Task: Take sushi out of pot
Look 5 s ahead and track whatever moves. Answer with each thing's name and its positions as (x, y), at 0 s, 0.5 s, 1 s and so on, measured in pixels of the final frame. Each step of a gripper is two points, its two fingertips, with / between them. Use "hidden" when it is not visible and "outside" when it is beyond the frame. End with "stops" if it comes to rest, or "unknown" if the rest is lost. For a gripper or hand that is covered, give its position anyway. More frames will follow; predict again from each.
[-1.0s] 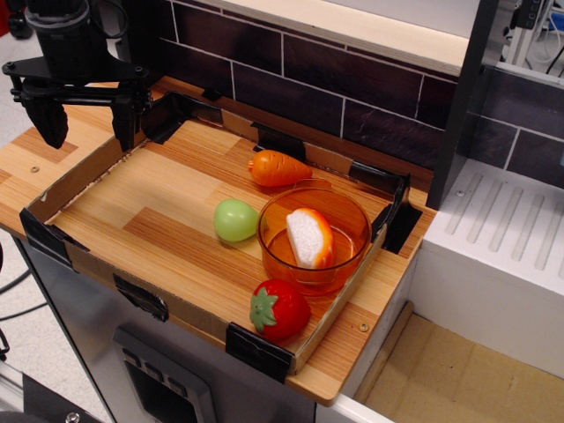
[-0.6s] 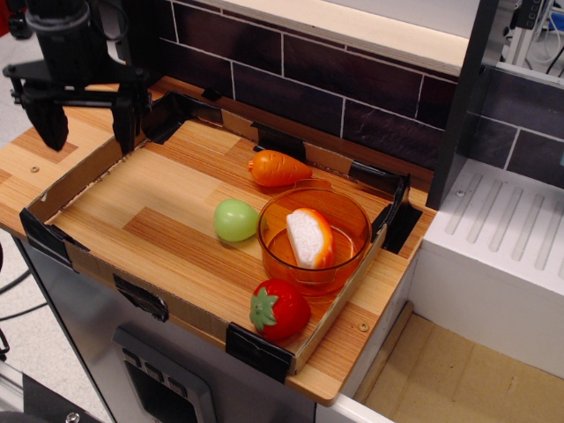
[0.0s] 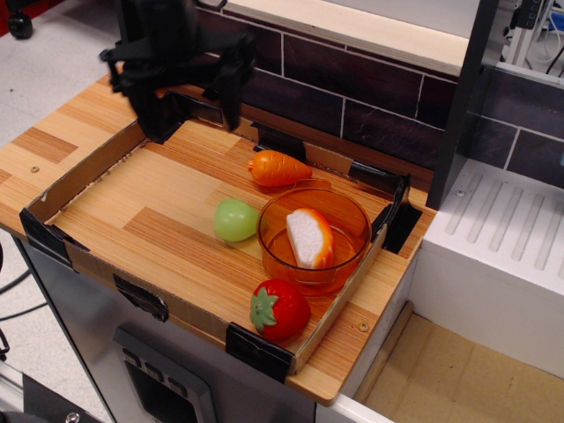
orange and white toy sushi: (310, 239) (310, 239) (310, 239) (310, 239) (310, 239) (308, 238) (310, 239) (318, 207) (297, 128) (213, 98) (188, 127)
black robot gripper: (156, 137)/(232, 130) (251, 164)/(329, 146) (276, 198)/(353, 180) (276, 219)/(351, 200) (276, 240)/(349, 219) (278, 260)/(350, 241) (291, 262)/(342, 249) (294, 225)/(348, 209) (272, 145)/(326, 123) (197, 116)/(234, 90) (179, 144)/(207, 118)

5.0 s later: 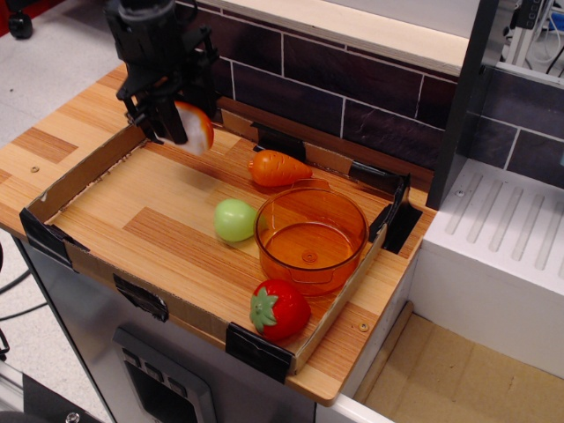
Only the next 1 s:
orange and white toy sushi: (188, 127) (195, 143) (203, 150)
black robot gripper: (179, 144)/(207, 118) (184, 158)/(214, 133) (176, 159)/(218, 129)

